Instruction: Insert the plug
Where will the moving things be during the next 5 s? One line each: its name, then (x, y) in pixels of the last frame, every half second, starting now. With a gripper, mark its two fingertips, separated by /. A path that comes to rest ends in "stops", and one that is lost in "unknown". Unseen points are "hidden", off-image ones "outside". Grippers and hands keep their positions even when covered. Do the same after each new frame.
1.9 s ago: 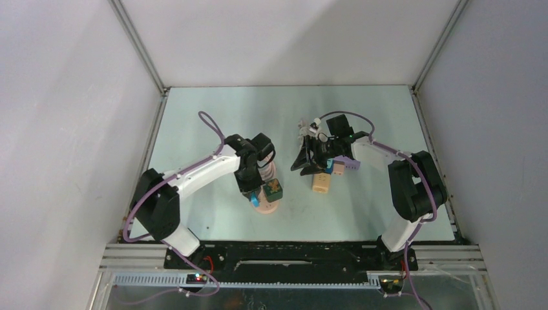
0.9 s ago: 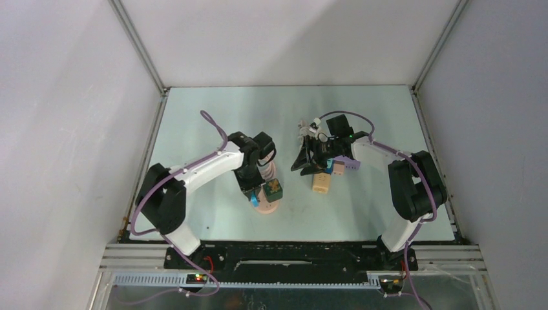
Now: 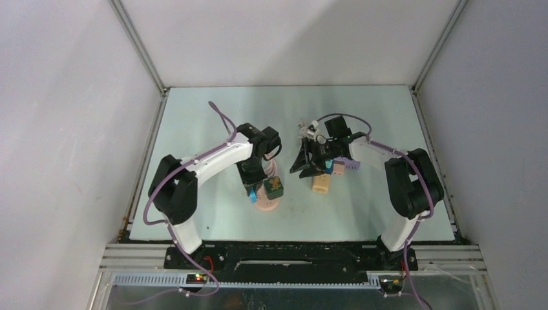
light blue plug adapter: (253, 196) (254, 176) (257, 158) (266, 157) (275, 155) (276, 155) (276, 155) (262, 173) (248, 195) (253, 195) (258, 191)
robot's left gripper: (251, 193)/(252, 193) (255, 187)/(255, 186) (256, 159)/(256, 159) (271, 156)/(272, 156) (272, 159)/(272, 159) (273, 161)/(274, 161) (276, 161)/(276, 160) (254, 168)/(254, 168) (247, 197)/(248, 197) (253, 193)/(254, 193) (257, 189)/(257, 189)
robot's right gripper: (290, 171)/(299, 176) (289, 173)/(298, 178) (283, 159)/(287, 164) (277, 162)/(278, 165) (281, 155)/(281, 159) (284, 156)/(284, 156) (289, 154)/(288, 154) (300, 142)/(302, 142) (305, 161)/(319, 163) (307, 166)/(323, 169) (308, 166)/(323, 168)

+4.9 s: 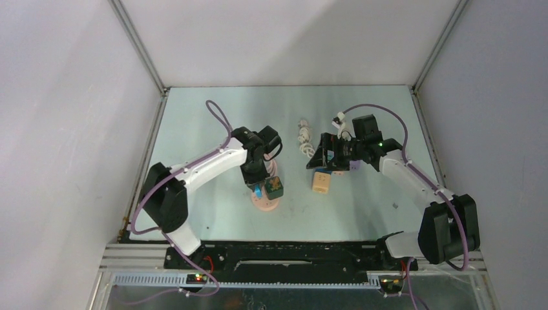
robot's right gripper: (308, 166)/(323, 168) (308, 166)/(323, 169) (308, 166)/(323, 169) (308, 166)/(323, 168) (308, 166)/(323, 168) (308, 166)/(323, 168) (308, 166)/(323, 168) (307, 167)/(320, 169) (287, 182)/(299, 184) (277, 181)/(286, 183) (279, 181)/(280, 181)

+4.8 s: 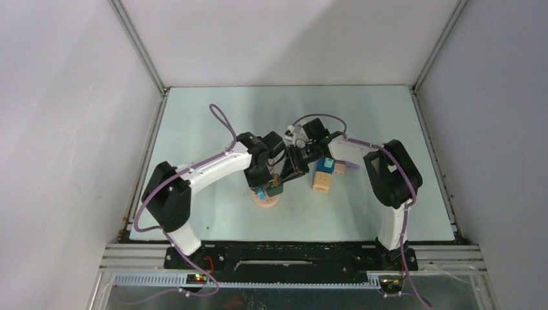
light blue plug adapter: (260, 194) (258, 194) (256, 194) (253, 196) (251, 198) (250, 198) stops
round pink power socket: (265, 194) (263, 195) (261, 195) (258, 197) (255, 198) stops
dark green cube adapter: (274, 186) (272, 187) (270, 188) (266, 189) (264, 190) stops
robot's left gripper: (260, 190)/(261, 190) (259, 191)/(260, 191) (255, 192)/(256, 192) (252, 193)/(252, 193) (249, 195)/(250, 195) (248, 196)/(249, 196) (247, 196)/(248, 196) stops
robot's right gripper: (279, 181)/(281, 181) (279, 181)/(280, 181) (277, 184)/(278, 184) (276, 187)/(276, 187) (274, 188)/(280, 189) (266, 189)/(279, 190) (261, 192)/(272, 192) stops

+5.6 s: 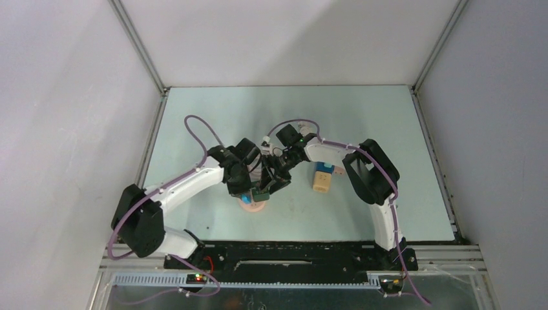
light blue plug adapter: (245, 198) (252, 192) (260, 186) (267, 180) (270, 176) (275, 175) (283, 173) (287, 173) (287, 174) (293, 185) (300, 205)
round pink power socket: (253, 198) (259, 194) (268, 189) (275, 185) (278, 182) (284, 181) (292, 179) (295, 178) (296, 178) (299, 182) (299, 182)
dark green cube adapter: (260, 192) (267, 187) (275, 182) (282, 178) (286, 175) (292, 174) (300, 173) (304, 172) (305, 172) (308, 175) (308, 176)
coiled pink cord: (259, 164) (264, 161) (272, 157) (280, 154) (284, 151) (288, 150) (294, 149) (297, 149) stops
orange cube adapter: (321, 182) (321, 182) (321, 182) (321, 182) (321, 182) (322, 182) (323, 181) (324, 180) (325, 180) (330, 180) (332, 179)
robot's left gripper: (243, 198)/(244, 198) (246, 200)/(246, 199) (258, 194)/(258, 194) (268, 185)/(268, 185) (267, 183)/(268, 182) (270, 183)/(271, 183) (278, 182)/(279, 182) (283, 182)/(283, 182) (283, 183)/(284, 182) (279, 201)/(282, 199) (255, 213)/(268, 212)
robot's right gripper: (261, 193)/(270, 193) (262, 192)/(271, 193) (274, 184)/(284, 186) (284, 178)/(295, 179) (285, 178)/(296, 179) (289, 177)/(300, 179) (296, 175)/(308, 177) (300, 175)/(313, 176) stops

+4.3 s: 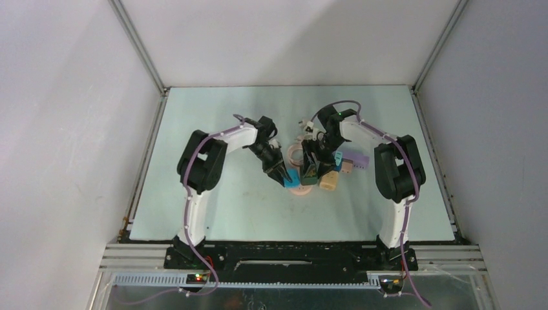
light blue plug adapter: (291, 178) (297, 199) (304, 219) (312, 223) (320, 228) (318, 227) (300, 217) (293, 213) (292, 213) (290, 211) (287, 207)
robot's left gripper: (286, 189)/(288, 188) (263, 211)/(271, 210) (239, 221)/(263, 223) (276, 201)/(296, 214) (289, 205)/(308, 220) (275, 186)/(298, 194) (253, 177)/(274, 185) (248, 196)/(268, 202) stops
robot's right gripper: (304, 177)/(316, 178) (302, 178)/(315, 179) (300, 177)/(318, 176) (328, 156)/(350, 157) (342, 166)/(364, 172) (318, 226)/(338, 233) (282, 224)/(300, 232) (292, 218)/(314, 213) (295, 215)/(309, 205) (292, 209)/(296, 206) (292, 204)/(292, 204)

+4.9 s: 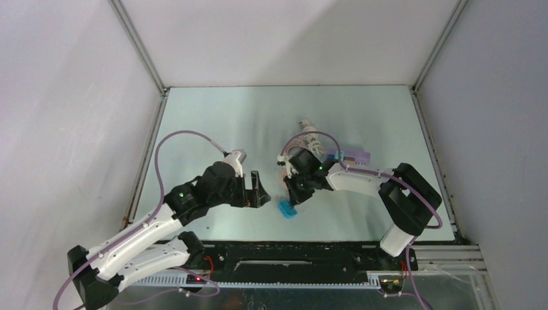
light blue plug adapter: (288, 208) (287, 202) (285, 196) (282, 189) (278, 182) (275, 174) (272, 167) (269, 162) (275, 162) (288, 164) (289, 165)
robot's left gripper: (248, 195)/(269, 197) (258, 207)/(274, 201) (277, 200)/(284, 195) (284, 190)/(285, 190) (268, 182)/(268, 182) (270, 174)/(270, 175) (267, 167)/(267, 167) (267, 166)/(267, 166) (261, 153)/(273, 180) (271, 148)/(289, 172) (277, 168)/(296, 188)
robot's right gripper: (292, 204)/(292, 204) (293, 202)/(293, 202) (290, 190)/(290, 190) (294, 187)/(295, 187) (296, 172)/(312, 168) (291, 173)/(299, 174) (278, 164)/(284, 174) (272, 163)/(274, 168) (281, 161)/(282, 162) (291, 168)/(292, 168) (290, 172)/(292, 173)

